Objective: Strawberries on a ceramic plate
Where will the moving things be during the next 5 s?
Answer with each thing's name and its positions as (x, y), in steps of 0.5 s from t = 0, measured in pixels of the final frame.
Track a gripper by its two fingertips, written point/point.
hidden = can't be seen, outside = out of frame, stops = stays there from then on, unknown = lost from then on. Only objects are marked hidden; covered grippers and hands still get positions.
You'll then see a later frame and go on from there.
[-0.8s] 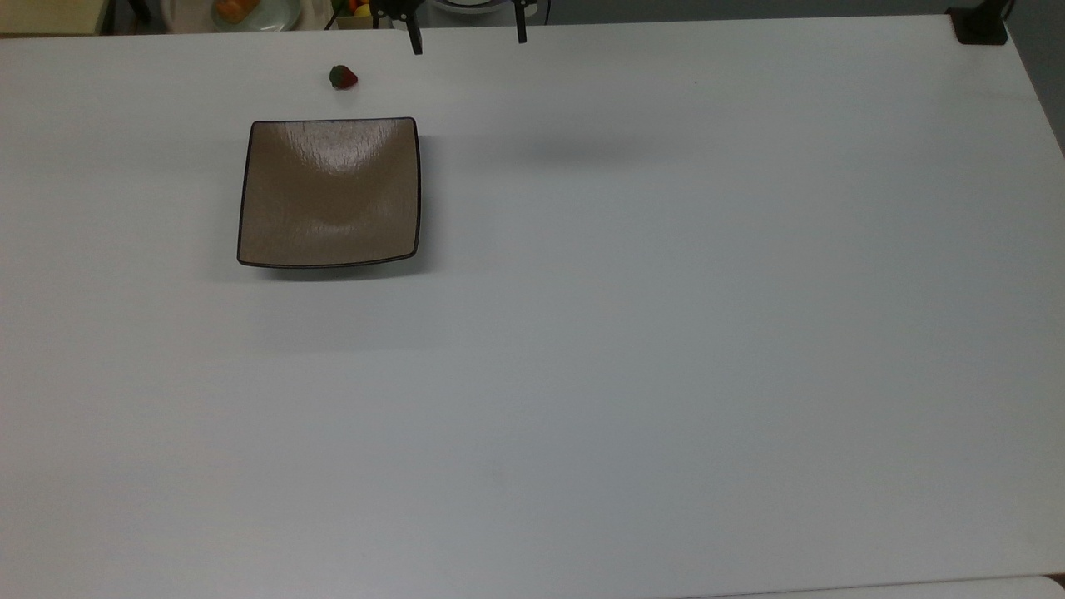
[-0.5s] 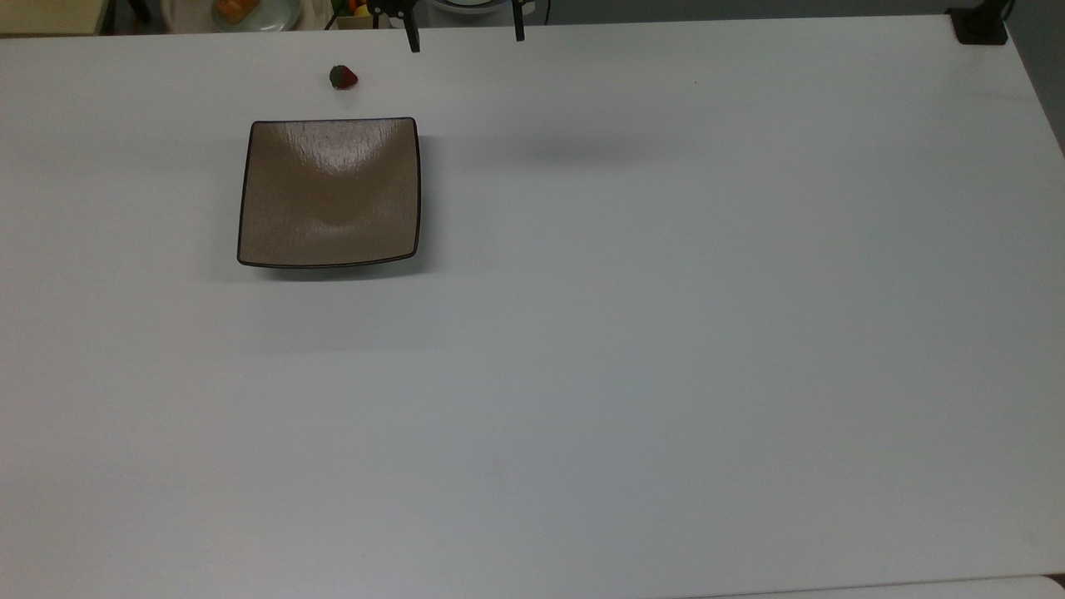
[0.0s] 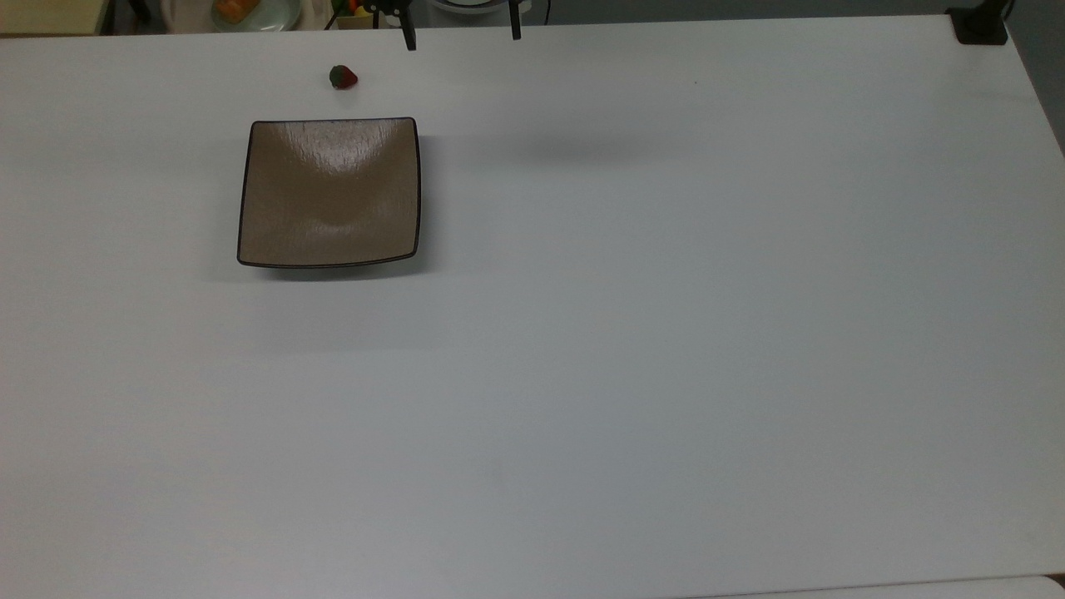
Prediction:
red strawberry: (343, 77) (343, 77) (343, 77) (343, 77) (343, 77) (343, 77) (343, 77) (343, 77) (343, 77) (341, 78) (328, 48)
gripper: (416, 46)/(510, 39) (418, 31)/(508, 15) outside outside (333, 19)/outside (312, 55)/(367, 19) (300, 74)/(353, 40) (311, 102)/(360, 68) (320, 102)/(354, 78) (330, 98)/(347, 86) (321, 77)/(339, 64)

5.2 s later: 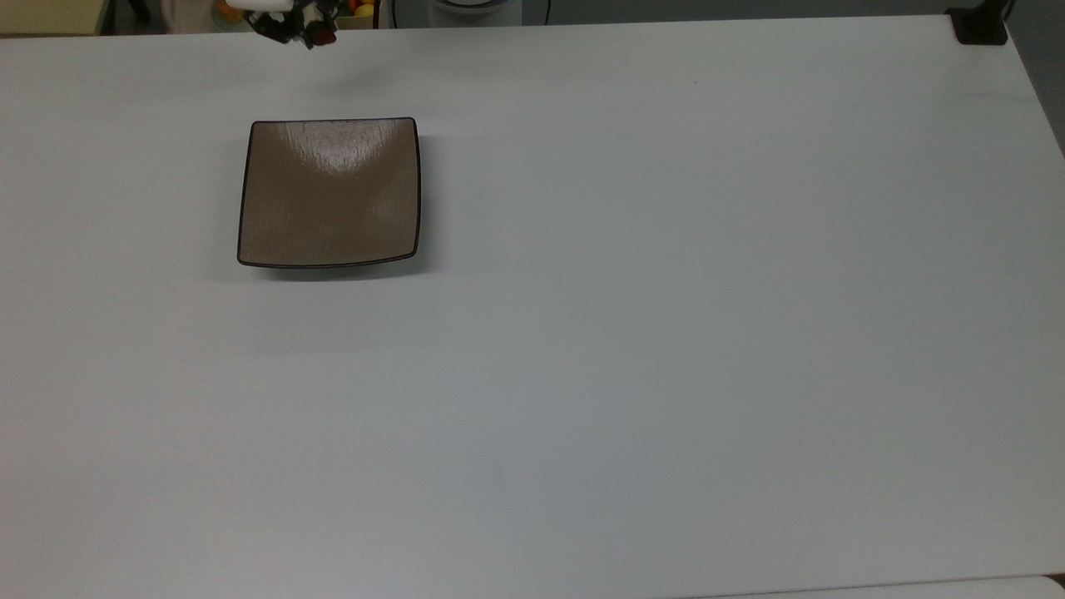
red strawberry: (321, 33) hidden hidden (296, 87) (314, 155) (336, 194) (339, 204) stops
gripper: (311, 55)/(330, 42) outside outside (281, 101)/(306, 88) (299, 168)/(321, 155) (318, 208)/(340, 196) (304, 217)/(358, 186) (280, 170)/(357, 149) (310, 44)/(399, 29) (411, 21)/(500, 10) (429, 61)/(518, 51)

